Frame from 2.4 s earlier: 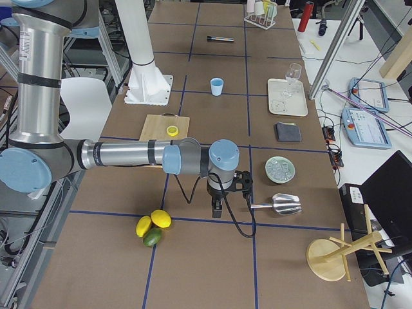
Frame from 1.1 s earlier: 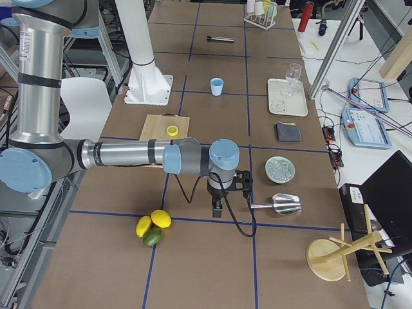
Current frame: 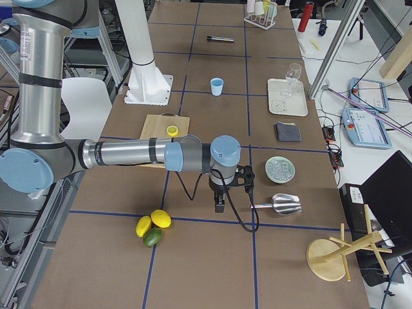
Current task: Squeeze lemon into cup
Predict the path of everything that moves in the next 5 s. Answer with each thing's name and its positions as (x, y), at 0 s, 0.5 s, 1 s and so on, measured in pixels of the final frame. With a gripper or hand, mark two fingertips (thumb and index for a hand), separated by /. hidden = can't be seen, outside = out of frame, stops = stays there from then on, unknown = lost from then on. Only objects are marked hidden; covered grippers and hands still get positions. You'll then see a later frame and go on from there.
robot's right gripper: (217, 186)/(218, 208) (222, 178)/(223, 200) (233, 160)/(238, 180) (231, 153)/(238, 172) (218, 128)/(223, 143) (195, 115)/(198, 127) (179, 113)/(179, 125) (176, 119)/(176, 132) (175, 123)/(175, 135) stops

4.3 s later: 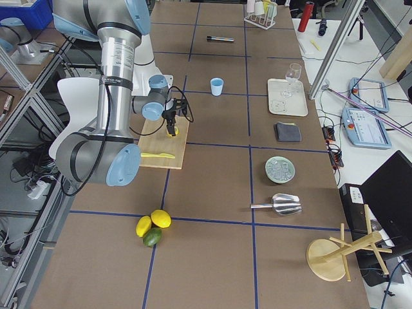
lemon slice: (173, 132) (173, 132) (173, 132) (173, 132) (173, 131) (175, 128) (177, 124) (178, 122) hidden hidden hidden
lemon slice: (173, 131) (173, 131) (173, 131) (173, 131) (173, 131) (175, 127) (177, 123) (180, 118) (183, 113) (187, 108) hidden
lemon slice: (173, 130) (173, 130) (173, 130) (173, 130) (173, 129) (175, 126) (177, 122) (183, 113) (195, 98) (207, 83) (212, 79)
robot's right gripper: (174, 124)/(174, 136) (174, 125)/(174, 137) (174, 126)/(174, 137) (175, 125)/(175, 135) (175, 126)/(175, 135) (176, 124)/(176, 132) (178, 119)/(178, 128) (182, 112)/(182, 119) (192, 96)/(192, 101) (210, 80)/(209, 84) (222, 70)/(221, 74)

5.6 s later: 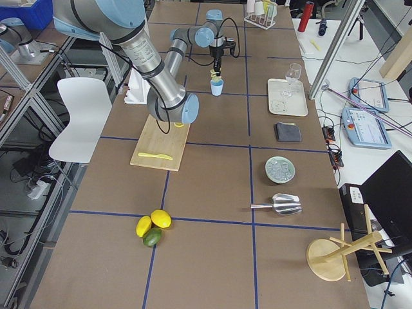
lemon slice: (215, 77) (210, 81) (207, 85) (203, 88) (201, 91) stops
robot's left gripper: outside outside outside outside outside outside outside (244, 10)/(239, 14) (237, 27)/(236, 32) (232, 34)/(231, 39) (230, 36)/(229, 41)
robot's right gripper: (218, 75)/(218, 77) (215, 75)/(215, 79) (216, 71)/(214, 79) (219, 71)/(218, 80) (228, 80)/(231, 90) (239, 105)/(245, 117) (234, 149)/(239, 164) (225, 173)/(230, 192) (216, 181)/(220, 202) stops

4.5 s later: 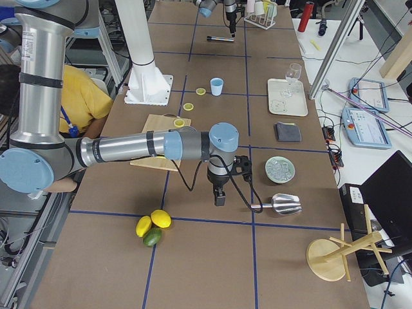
steel muddler with black tip: (220, 39) (220, 39) (220, 39) (220, 39) (221, 39) (221, 38) (232, 36) (245, 33) (248, 34) (240, 45) (229, 58)
hand on the left: outside outside outside outside outside outside outside (79, 129)/(78, 135) (83, 122)/(86, 127) (77, 121)/(79, 126) (69, 121)/(71, 127)
hand on the right: outside outside outside (80, 136)/(82, 140) (78, 133)/(78, 139) (75, 131)/(75, 137) (77, 130)/(77, 136) (79, 128)/(80, 136) (74, 110)/(72, 116) (73, 117)/(70, 124) (72, 129)/(70, 136)
robot's left gripper: (232, 34)/(231, 39) (230, 36)/(229, 41) (229, 38)/(228, 43) (228, 40)/(227, 44) (228, 41)/(227, 44) (228, 41)/(228, 43) (234, 38)/(233, 40) (255, 32)/(253, 34) (259, 27)/(256, 29) (245, 41)/(241, 42) (230, 51)/(226, 52)

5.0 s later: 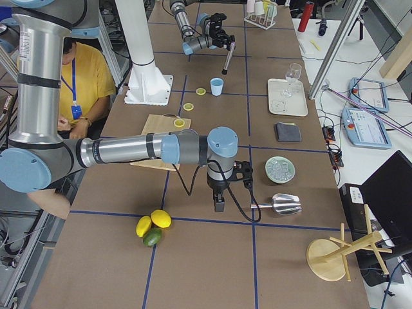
steel muddler with black tip: (229, 59) (222, 65) (218, 72) (219, 70) (224, 61) (228, 52) (236, 41) (243, 30) (244, 26) (235, 32) (226, 38)
hand on the left: (68, 121)/(70, 127) (68, 90)/(69, 95) (68, 83)/(70, 88) (70, 92)/(73, 96) (73, 101)/(77, 105) (76, 109)/(81, 113) (79, 111)/(84, 115) (82, 110)/(86, 116) (84, 110)/(88, 117) outside outside
hand on the right: (72, 129)/(70, 137) (69, 114)/(66, 123) (71, 110)/(69, 120) (74, 111)/(73, 122) (74, 113)/(74, 123) (75, 114)/(75, 125) (75, 112)/(74, 123) (75, 110)/(73, 122) (77, 112)/(75, 123) (82, 120)/(80, 129) (86, 127)/(86, 135)
robot's left gripper: (230, 51)/(226, 52) (224, 57)/(220, 58) (221, 65)/(217, 67) (220, 66)/(216, 67) (227, 51)/(222, 52) (235, 38)/(231, 40) (251, 41)/(248, 43) (260, 33)/(257, 36) (252, 25)/(250, 27) (239, 27)/(239, 29) (233, 36)/(233, 38)

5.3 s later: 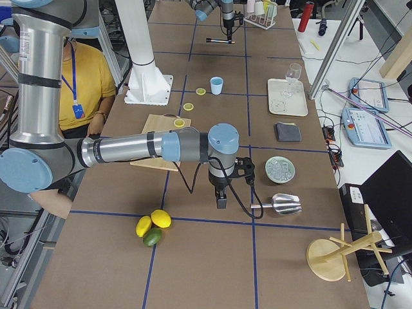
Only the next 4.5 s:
steel muddler with black tip: (220, 41) (219, 44) (218, 47) stops
robot's left gripper: (228, 43)/(228, 45) (225, 50)/(225, 52) (226, 52)/(226, 54) (226, 50)/(225, 54) (235, 36)/(232, 44) (244, 12)/(239, 19) outside/(233, 1) outside stops

